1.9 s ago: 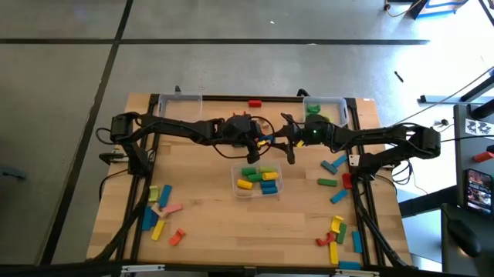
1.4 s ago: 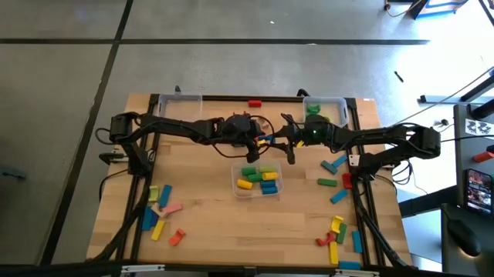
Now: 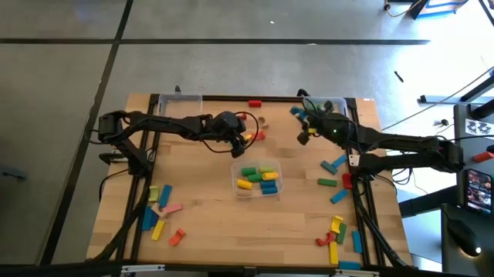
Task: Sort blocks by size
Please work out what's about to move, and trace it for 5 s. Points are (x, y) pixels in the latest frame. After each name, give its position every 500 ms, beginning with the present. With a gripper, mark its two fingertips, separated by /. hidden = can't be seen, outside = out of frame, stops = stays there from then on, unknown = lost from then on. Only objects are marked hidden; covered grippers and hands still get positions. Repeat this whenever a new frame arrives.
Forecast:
blue arch block: (298, 112) (314, 104) (321, 105) (322, 108) hidden hidden hidden hidden hidden hidden hidden
robot's left gripper: (245, 131)/(248, 140) (245, 131)/(248, 141) (245, 131)/(248, 141) (246, 131)/(249, 140) (246, 132)/(249, 141) (246, 132)/(249, 142) (245, 134)/(248, 143) (239, 137)/(241, 147) (240, 141)/(241, 147) (241, 141)/(241, 144) (254, 142)/(255, 144)
robot's right gripper: (297, 115)/(302, 110) (315, 106)/(322, 103) (321, 108)/(327, 105) (321, 108)/(327, 106) (319, 110)/(329, 106) (304, 111)/(314, 105) (297, 115)/(306, 107) (297, 116)/(306, 108) (296, 119)/(304, 110) (293, 126)/(298, 115) (288, 137)/(289, 124)

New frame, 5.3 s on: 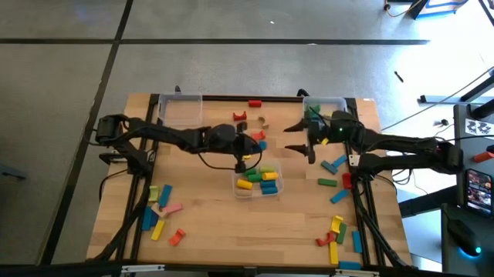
blue arch block: (260, 145) (264, 148) (265, 148) (266, 149) (266, 150) (276, 136) (291, 118) (306, 105) hidden hidden hidden
robot's left gripper: (262, 148)/(262, 151) (267, 153)/(267, 155) (268, 151)/(268, 154) (268, 152)/(268, 154) (268, 151)/(268, 155) (254, 145)/(254, 154) (248, 138)/(249, 147) (247, 136)/(248, 145) (249, 136)/(251, 145) (255, 128)/(258, 136) (254, 127)/(257, 134)
robot's right gripper: (285, 146)/(283, 131) (273, 154)/(271, 138) (265, 159)/(262, 144) (263, 157)/(262, 146) (263, 155)/(262, 147) (266, 143)/(267, 134) (286, 115)/(291, 110) (307, 102)/(314, 99) (317, 102)/(327, 99) (305, 107)/(318, 101) (304, 107)/(318, 101)

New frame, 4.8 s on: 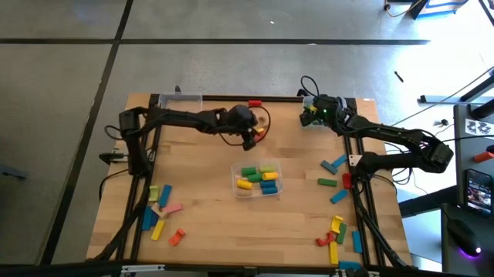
robot's left gripper: (255, 126)/(257, 133) (255, 130)/(257, 137) (255, 131)/(257, 138) (254, 133)/(256, 140) (254, 134)/(256, 140) (255, 139)/(256, 144) (260, 139)/(261, 145) (260, 138)/(261, 144) (260, 135)/(261, 141) (264, 135)/(264, 141) (268, 138)/(268, 144)
robot's right gripper: (305, 107)/(318, 101) (304, 107)/(317, 101) (304, 107)/(317, 101) (303, 108)/(316, 102) (303, 110)/(315, 104) (300, 112)/(312, 105) (295, 114)/(306, 106) (289, 116)/(299, 107) (281, 122)/(289, 111) (278, 136)/(280, 123) (273, 145)/(273, 129)

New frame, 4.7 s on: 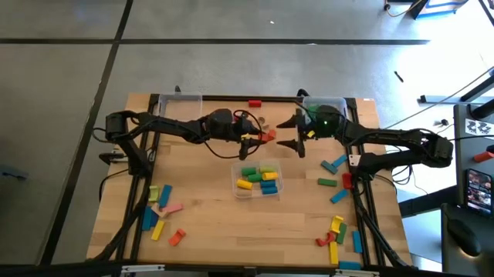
orange arch block: (267, 136) (269, 138) (269, 138) (269, 138) (274, 132) (291, 116) (305, 108) (317, 102) hidden hidden hidden
robot's left gripper: (266, 135)/(266, 142) (269, 138)/(268, 145) (269, 138)/(268, 144) (269, 136)/(268, 145) (258, 131)/(259, 141) (252, 129)/(254, 139) (252, 129)/(253, 139) (252, 129)/(254, 138) (253, 129)/(254, 138) (248, 118)/(251, 127) (240, 106)/(245, 114)
robot's right gripper: (276, 143)/(276, 128) (272, 147)/(271, 131) (270, 142)/(270, 133) (270, 141)/(270, 134) (274, 134)/(276, 127) (291, 117)/(295, 111) (306, 105)/(312, 101) (322, 97)/(329, 95) (315, 103)/(326, 99) (297, 111)/(305, 103) (288, 121)/(294, 111)

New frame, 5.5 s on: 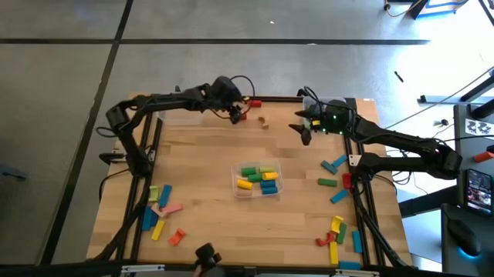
red arch block: (240, 116) (240, 116) (240, 116) (240, 115) (241, 116) (245, 121) (253, 128) (260, 131) (264, 132) (265, 133) (266, 137)
robot's left gripper: (236, 101)/(241, 108) (237, 107)/(241, 115) (238, 113)/(240, 121) (239, 116)/(241, 120) (240, 115)/(241, 120) (245, 118)/(246, 123) (253, 127)/(254, 132) (264, 133)/(264, 139) (266, 133)/(266, 139) (266, 134)/(267, 140) (268, 137)/(268, 143)
robot's right gripper: (289, 124)/(295, 114) (289, 124)/(295, 113) (289, 124)/(295, 113) (289, 125)/(295, 114) (290, 126)/(296, 115) (290, 127)/(296, 116) (289, 129)/(294, 118) (289, 128)/(294, 117) (285, 132)/(288, 120) (276, 136)/(278, 123) (276, 137)/(277, 123)

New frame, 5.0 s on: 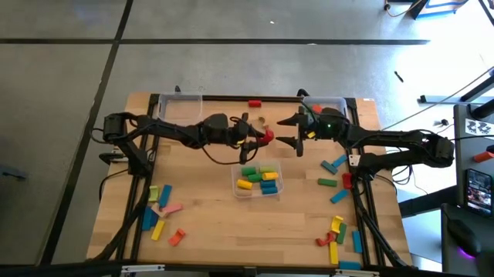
red arch block: (266, 137) (266, 143) (266, 145) (266, 145) (266, 144) (266, 143) (276, 135) (299, 117) (323, 100) (323, 101) (319, 110)
robot's left gripper: (268, 137)/(268, 143) (269, 142)/(268, 149) (269, 146)/(268, 153) (269, 146)/(268, 153) (269, 145)/(268, 153) (262, 138)/(262, 150) (250, 131)/(250, 143) stops
robot's right gripper: (276, 137)/(277, 123) (272, 148)/(270, 133) (268, 149)/(266, 134) (267, 147)/(266, 140) (267, 147)/(266, 139) (267, 146)/(266, 139) (268, 139)/(268, 132) (291, 113)/(295, 107) (320, 97)/(326, 92) (320, 99)/(326, 96) (315, 108)/(320, 105)

